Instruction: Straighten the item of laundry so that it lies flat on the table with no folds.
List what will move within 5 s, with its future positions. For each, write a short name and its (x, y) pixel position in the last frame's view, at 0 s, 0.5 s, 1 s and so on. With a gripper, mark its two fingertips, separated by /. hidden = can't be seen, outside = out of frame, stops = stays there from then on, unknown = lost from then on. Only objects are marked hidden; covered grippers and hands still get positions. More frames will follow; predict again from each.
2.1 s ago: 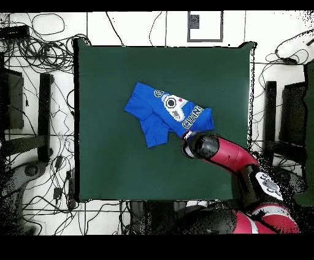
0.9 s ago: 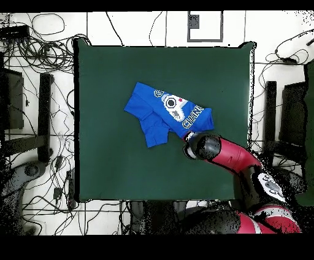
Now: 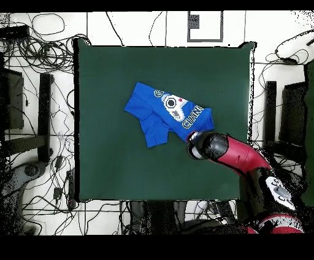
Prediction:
gripper: (194, 139)/(200, 145) (194, 138)/(201, 144) (194, 138)/(200, 144) (193, 138)/(200, 144) (193, 138)/(199, 144) (191, 137)/(197, 143) (190, 134)/(197, 140) (192, 130)/(199, 137) stops

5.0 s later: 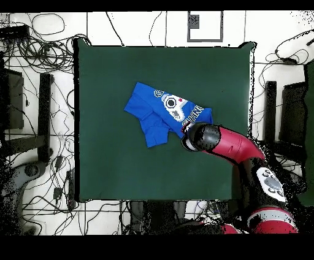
gripper: (190, 129)/(197, 136) (190, 129)/(197, 136) (190, 129)/(197, 136) (191, 126)/(198, 133) (192, 124)/(199, 131) (192, 124)/(199, 130) (193, 122)/(200, 128) (193, 120)/(200, 127) (190, 119)/(197, 125) stops

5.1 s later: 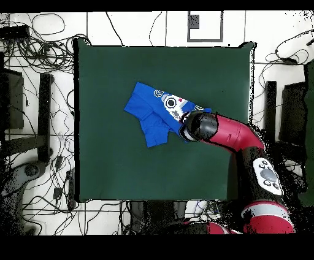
gripper: (189, 120)/(196, 126) (187, 128)/(194, 134) (185, 130)/(192, 136) (184, 130)/(191, 136) (185, 129)/(192, 135) (186, 130)/(193, 136) (186, 130)/(193, 136) (187, 128)/(194, 134) (189, 129)/(196, 135) (186, 132)/(193, 138) (183, 134)/(190, 140)

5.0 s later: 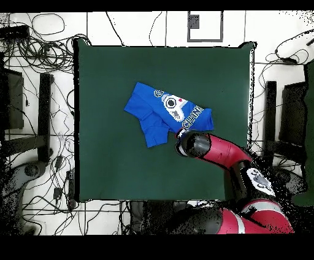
gripper: (183, 134)/(190, 140) (184, 134)/(190, 140) (184, 134)/(190, 140) (184, 134)/(190, 140) (186, 137)/(186, 137) (186, 137)/(186, 137) (186, 136)/(188, 138) (184, 135)/(190, 141) (184, 142)/(187, 144) (186, 142)/(186, 142) (188, 141)/(189, 142)

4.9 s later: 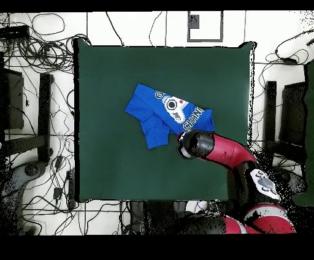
gripper: (188, 141)/(189, 142) (186, 137)/(194, 142) (187, 135)/(194, 141) (188, 133)/(195, 139) (188, 133)/(195, 138) (188, 134)/(195, 140) (188, 139)/(195, 145) stops

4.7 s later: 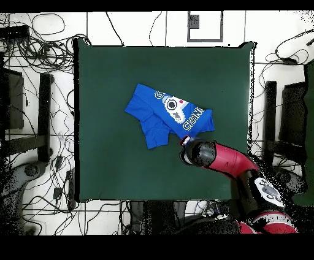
gripper: (188, 141)/(194, 147) (189, 139)/(196, 145) (189, 138)/(196, 144) (189, 138)/(196, 144) (195, 138)/(195, 138) (195, 136)/(195, 136) (191, 134)/(198, 139) (191, 134)/(198, 140) (193, 135)/(200, 140) stops

